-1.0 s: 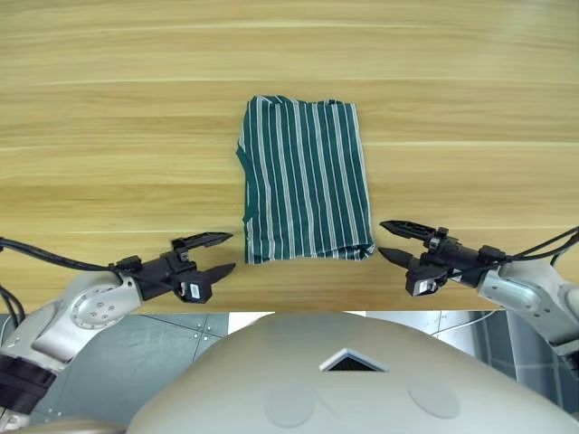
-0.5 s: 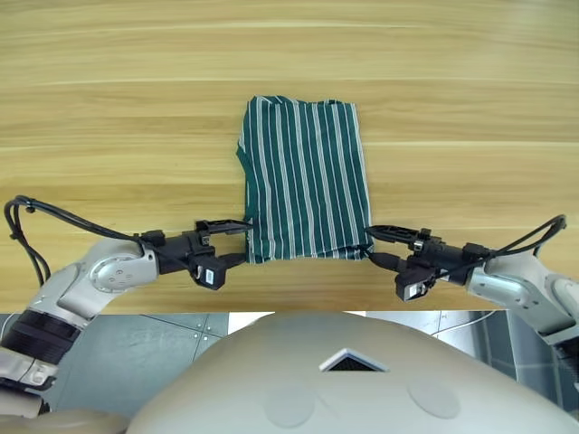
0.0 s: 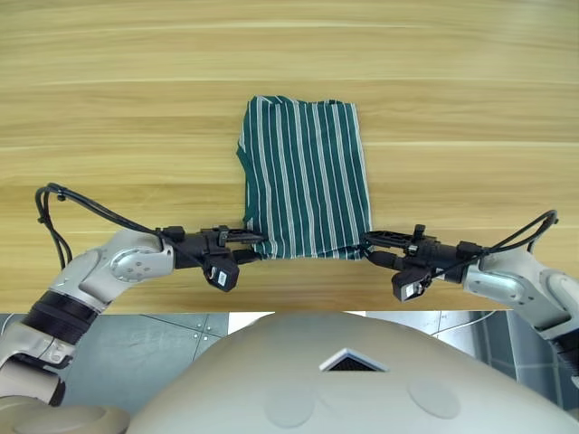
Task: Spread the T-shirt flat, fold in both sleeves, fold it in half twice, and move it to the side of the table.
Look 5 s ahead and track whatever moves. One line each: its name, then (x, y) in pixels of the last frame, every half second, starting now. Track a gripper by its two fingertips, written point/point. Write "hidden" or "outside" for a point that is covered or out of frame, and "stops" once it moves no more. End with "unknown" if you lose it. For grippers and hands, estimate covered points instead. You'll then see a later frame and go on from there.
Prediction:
green striped T-shirt: (306, 181) (305, 182) (301, 191) (298, 198) (299, 175) (294, 161) (292, 156) (290, 152) (296, 147) (334, 133) (372, 118)
left gripper: (265, 238)/(261, 254) (265, 245)/(264, 248) (260, 255)/(259, 257) (254, 247)/(254, 250) (247, 183)/(250, 186) (237, 142)/(241, 145) (233, 122)/(245, 138) (201, 98)/(223, 110) (164, 77)/(192, 81) (136, 76)/(160, 72) (107, 76)/(128, 63)
right gripper: (361, 236)/(364, 254) (360, 249)/(361, 251) (361, 256)/(362, 259) (363, 233)/(363, 236) (356, 156)/(356, 161) (344, 116)/(344, 122) (342, 101)/(335, 120) (352, 75)/(337, 103) (366, 55)/(346, 84) (385, 67)/(371, 85) (404, 78)/(395, 86)

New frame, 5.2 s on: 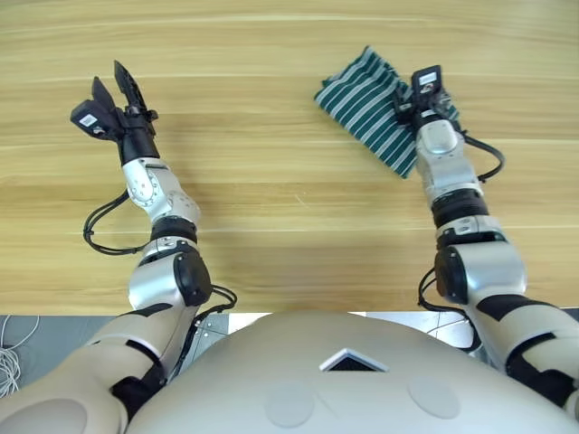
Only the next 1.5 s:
green striped T-shirt: (387, 112) (515, 106) stops
left gripper: (96, 76)/(115, 60) (54, 117)/(71, 97) (206, 39)/(237, 41) (212, 83)/(233, 84)
right gripper: (412, 83)/(405, 86) (570, 84)/(565, 88) (386, 24)/(351, 36) (379, 83)/(344, 95)

